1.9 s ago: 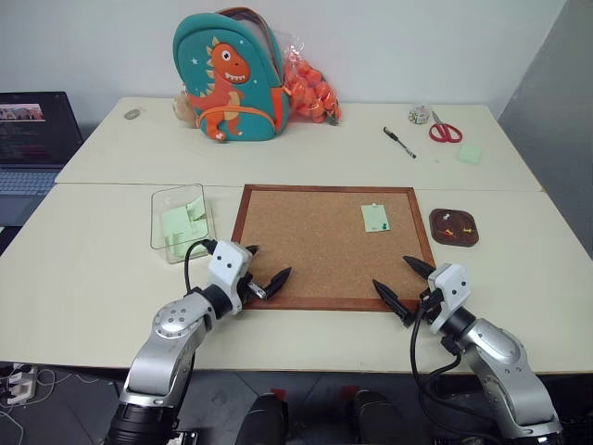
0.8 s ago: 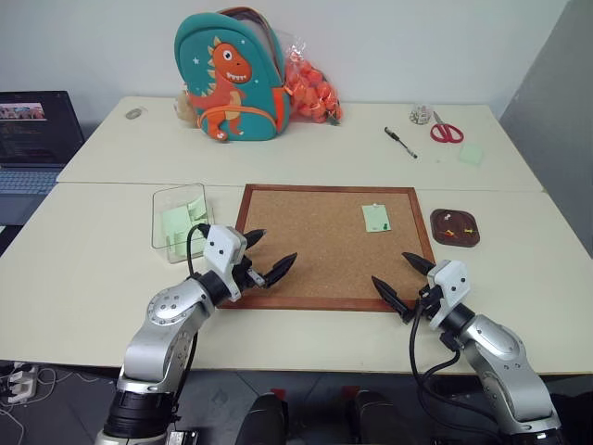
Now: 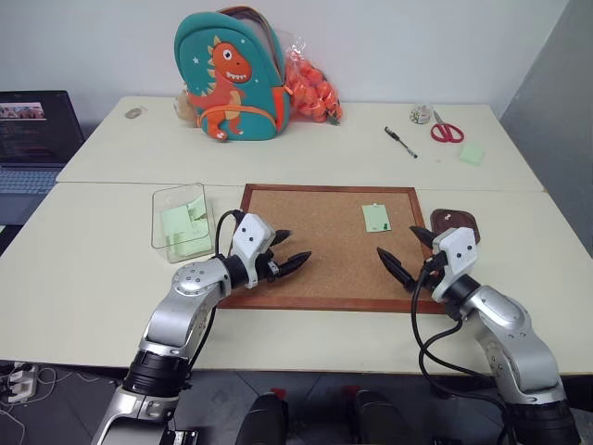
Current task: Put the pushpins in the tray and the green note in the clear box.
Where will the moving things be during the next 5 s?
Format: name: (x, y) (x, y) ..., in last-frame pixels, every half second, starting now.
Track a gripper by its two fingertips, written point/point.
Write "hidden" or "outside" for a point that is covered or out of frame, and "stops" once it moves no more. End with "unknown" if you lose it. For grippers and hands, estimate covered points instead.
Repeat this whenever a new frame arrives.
left gripper: (292, 232)/(311, 251) (299, 241)/(309, 251) (305, 248)/(307, 251) (306, 250)/(308, 253) (306, 252)/(308, 255) stops
right gripper: (377, 247)/(410, 227) (373, 228)/(406, 210) (365, 206)/(397, 193) (366, 206)/(390, 196) (367, 208)/(384, 198) (372, 202)/(376, 199) (370, 191)/(373, 188) (370, 192)/(374, 188) (371, 199)/(377, 194) (371, 205)/(378, 199) (372, 205)/(377, 202)

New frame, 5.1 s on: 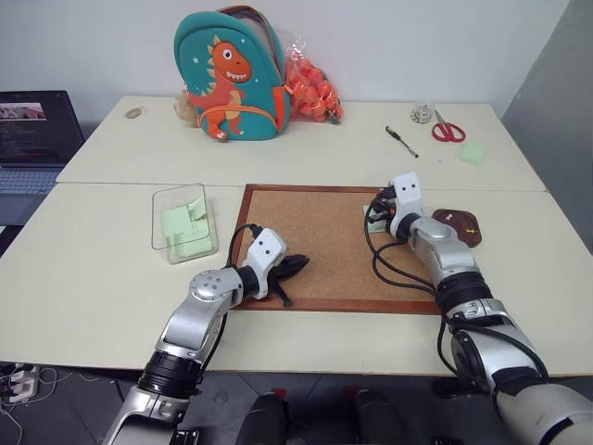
white pushpin: (374, 205) (380, 196) (407, 178) hidden hidden hidden (458, 222) hidden (460, 227) stops
right gripper: (372, 205)/(376, 202) (377, 196)/(381, 193) (405, 178)/(408, 174) (453, 217)/(456, 214) (454, 224)/(457, 220) (451, 229)/(458, 224) (443, 227)/(462, 218) (376, 236)/(407, 222) (366, 232)/(397, 218) (379, 232)/(395, 222) (382, 230)/(393, 224)

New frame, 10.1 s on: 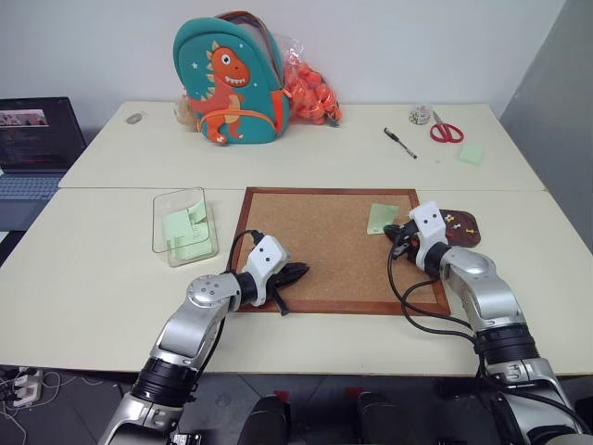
green paper note: (382, 219) (383, 220) (385, 222) (385, 222) (385, 222) (385, 222) (385, 221) (385, 221) (385, 221) (387, 215) (395, 198)
green pushpin: (387, 228) (412, 221) (439, 215) (452, 221) (455, 228) hidden (455, 230) (455, 230) (455, 230) (455, 230) hidden
yellow pushpin: (473, 233) hidden hidden hidden hidden hidden (492, 248) (492, 248) (492, 248) (492, 248) hidden
right gripper: (384, 229)/(386, 225) (409, 222)/(412, 218) (437, 216)/(440, 212) (448, 221)/(454, 217) (437, 225)/(458, 217) (391, 239)/(417, 222) (360, 237)/(382, 221) (367, 235)/(381, 226) (373, 232)/(378, 227) (375, 224)/(378, 220) (379, 204)/(382, 201)

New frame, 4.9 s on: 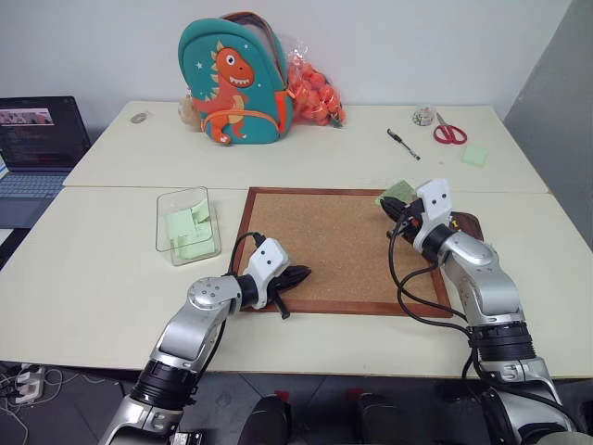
green paper note: (396, 195) (392, 211) (387, 231) (378, 232) (371, 232) (371, 233) (366, 233) (360, 233) (353, 231) (350, 229) (348, 230)
left gripper: (309, 267)/(311, 271) (306, 258)/(309, 261) (312, 242)/(318, 248) (330, 232)/(340, 244) (350, 222)/(362, 242) (356, 214)/(372, 234) (362, 223)/(370, 231) (357, 225)/(364, 229) (348, 225)/(355, 228) (344, 221)/(350, 225) (342, 222)/(349, 226)
right gripper: (380, 201)/(383, 197) (376, 217)/(379, 213) (373, 239)/(376, 235) (364, 242)/(367, 238) (356, 242)/(359, 237) (354, 244)/(357, 240) (352, 245)/(357, 238) (366, 233)/(373, 222) (390, 211)/(395, 203) (440, 206)/(443, 202) (448, 219)/(451, 215)

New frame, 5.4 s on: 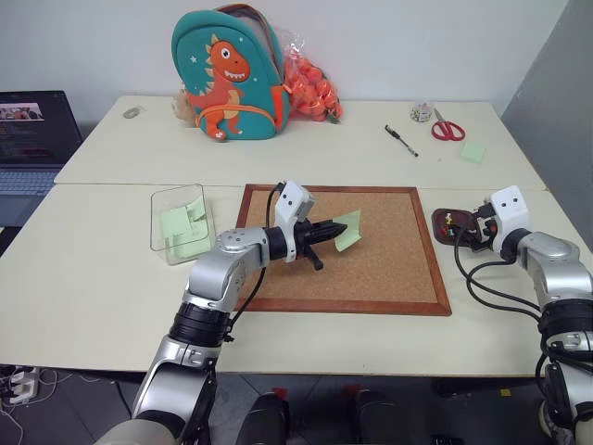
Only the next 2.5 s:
green paper note: (347, 231) (281, 217) (197, 199) (156, 195) (168, 207) (179, 218)
left gripper: (341, 222)/(347, 226) (275, 209)/(281, 212) (192, 193)/(197, 194) (150, 187)/(158, 188) (158, 183)/(185, 184) (167, 179)/(211, 179)
right gripper: (454, 229)/(458, 225) (420, 227)/(430, 213) (382, 226)/(395, 200) (353, 227)/(369, 194) stops

